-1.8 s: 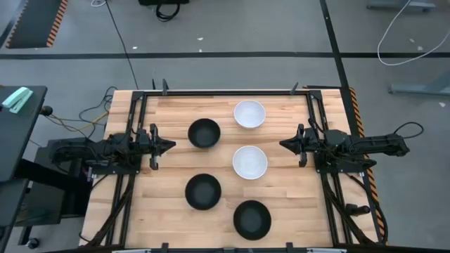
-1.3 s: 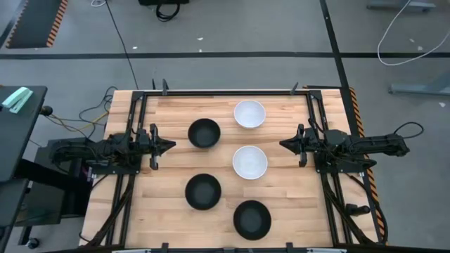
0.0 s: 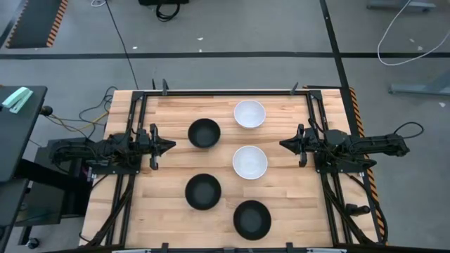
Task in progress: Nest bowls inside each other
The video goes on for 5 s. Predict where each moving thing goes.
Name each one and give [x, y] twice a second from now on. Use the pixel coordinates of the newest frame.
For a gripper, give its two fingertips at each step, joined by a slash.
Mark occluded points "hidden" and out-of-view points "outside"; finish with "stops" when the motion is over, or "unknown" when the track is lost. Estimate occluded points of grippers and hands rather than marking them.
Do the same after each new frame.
robot's left gripper: [176, 143]/[176, 144] [176, 143]/[176, 144] [176, 143]/[176, 144] [176, 142]/[176, 143] [175, 141]/[175, 142] [176, 141]/[175, 142] [175, 141]/[175, 142] [170, 129]/[170, 129] [163, 122]/[162, 122] [162, 113]/[163, 116] [168, 117]/[172, 122]
robot's right gripper: [279, 143]/[279, 142] [279, 143]/[279, 142] [279, 143]/[279, 142] [279, 143]/[279, 142] [279, 143]/[279, 142] [280, 140]/[280, 140] [298, 124]/[298, 123] [303, 121]/[302, 120] [295, 118]/[295, 117] [292, 113]/[291, 112] [274, 107]/[277, 105]

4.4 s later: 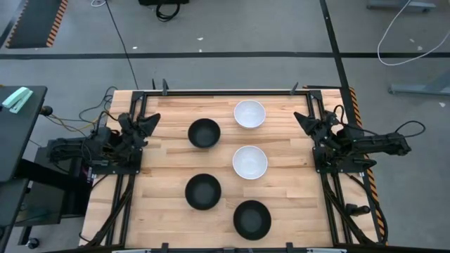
white bowl: [250, 114] [250, 114] [250, 114] [250, 114] [250, 114] [250, 114] [249, 114] [248, 115] [246, 116] [248, 110] [262, 111]
robot's left gripper: [161, 114]/[161, 116] [168, 117]/[171, 121] [163, 118]/[167, 122] [161, 121]/[165, 124] [164, 123]/[168, 125] stops
robot's right gripper: [294, 113]/[293, 112] [276, 111]/[278, 109] [276, 96]/[280, 93] [269, 97]/[273, 95] [263, 106]/[267, 104] [264, 109]/[268, 108] [260, 112]/[263, 111] [257, 115]/[260, 114] [258, 114]/[258, 114] [260, 108]/[260, 108] [274, 109]/[274, 109]

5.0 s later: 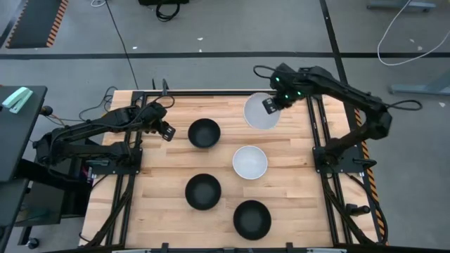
white bowl: [262, 111] [256, 139] [251, 157] [249, 158] [250, 165] stops
robot's left gripper: [167, 123]/[170, 126] [167, 123]/[170, 126] [167, 124]/[171, 126] [167, 124]/[171, 127] [167, 124]/[171, 127] [167, 124]/[171, 127] [167, 124]/[171, 127] [167, 124]/[171, 127] [174, 129]/[177, 131] [178, 130]/[181, 132] [178, 129]/[181, 132]
robot's right gripper: [274, 109]/[274, 109] [269, 139]/[269, 139] [262, 147]/[262, 147] [258, 148]/[258, 148] [259, 156]/[260, 156] [259, 157]/[260, 156] [260, 157]/[263, 153] [263, 150]/[266, 147] [262, 148]/[264, 146] [263, 151]/[263, 151] [267, 157]/[267, 157]

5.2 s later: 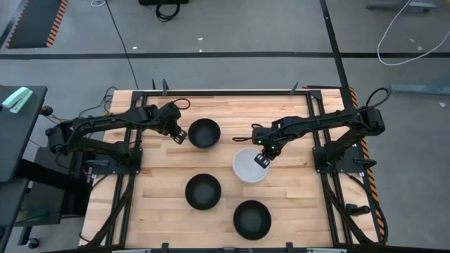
white bowl: [251, 165] [250, 165] [250, 165] [250, 165] [250, 165] [250, 165] [250, 165] [250, 165] [250, 165] [238, 153] [233, 150]
white bowl: [251, 167] [250, 166] [250, 166] [250, 166] [250, 166] [250, 166] [250, 166] [250, 166] [250, 166] [238, 155] [233, 151]
black bowl: [204, 134] [204, 134] [204, 134] [204, 134] [204, 134] [205, 133] [209, 130] [211, 131] [210, 137] [210, 138] [215, 134]
robot's left gripper: [178, 129]/[181, 132] [188, 127]/[190, 129] [186, 120]/[189, 123] [192, 124]/[195, 126] [194, 125]/[197, 127] [197, 125]/[197, 125] [202, 121]/[202, 121] [207, 119]/[207, 119] [205, 125]/[205, 125] [205, 126]/[205, 126] [210, 123]/[210, 123]
robot's right gripper: [267, 158]/[267, 158] [262, 152]/[263, 151] [261, 149]/[263, 148] [262, 155]/[263, 154] [262, 155]/[263, 154] [267, 159]/[268, 158] [271, 174]/[272, 174] [270, 187]/[271, 186] [263, 179]/[263, 179] [253, 162]/[253, 162] [251, 154]/[251, 154]

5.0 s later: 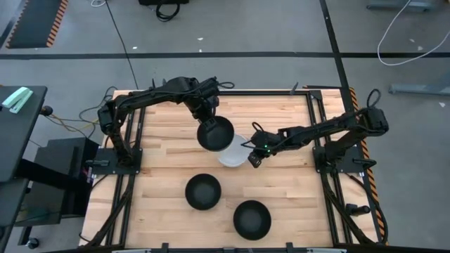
black bowl: [215, 134] [225, 139] [231, 144] [231, 147] [234, 146] [234, 144] [237, 149] stops
robot's left gripper: [210, 123]/[210, 123] [224, 125]/[224, 125] [225, 132]/[225, 132] [225, 135]/[225, 135] [228, 134]/[228, 134] [227, 133]/[229, 137] [230, 131]/[233, 136] [224, 126]/[227, 131] [219, 132]/[221, 138] [216, 154]/[218, 160] [212, 172]/[215, 177]
robot's right gripper: [251, 154]/[251, 154] [264, 151]/[264, 151] [278, 155]/[278, 155] [279, 156]/[279, 156] [279, 156]/[279, 156] [279, 156]/[279, 156] [279, 156]/[279, 156] [279, 156]/[279, 156] [279, 158]/[280, 157] [280, 162]/[281, 162] [281, 165]/[281, 164]

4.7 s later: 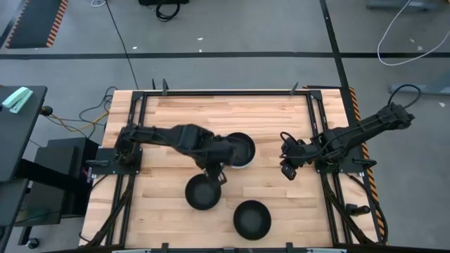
robot's left gripper: [214, 165]/[216, 170] [212, 171]/[215, 176] [218, 172]/[219, 177] [214, 169]/[214, 175] [209, 180]/[213, 184] [206, 200]/[210, 203] [211, 192]/[214, 195] [208, 198]/[211, 200] [196, 217]/[200, 219] [190, 202]/[193, 203] [196, 179]/[199, 180]
robot's right gripper: [281, 164]/[281, 163] [281, 165]/[281, 164] [275, 166]/[275, 166] [274, 166]/[274, 166] [286, 180]/[286, 180] [291, 185]/[291, 185] [293, 188]/[293, 187] [295, 190]/[295, 189] [295, 190]/[295, 189] [294, 190]/[294, 190] [295, 194]/[295, 194]

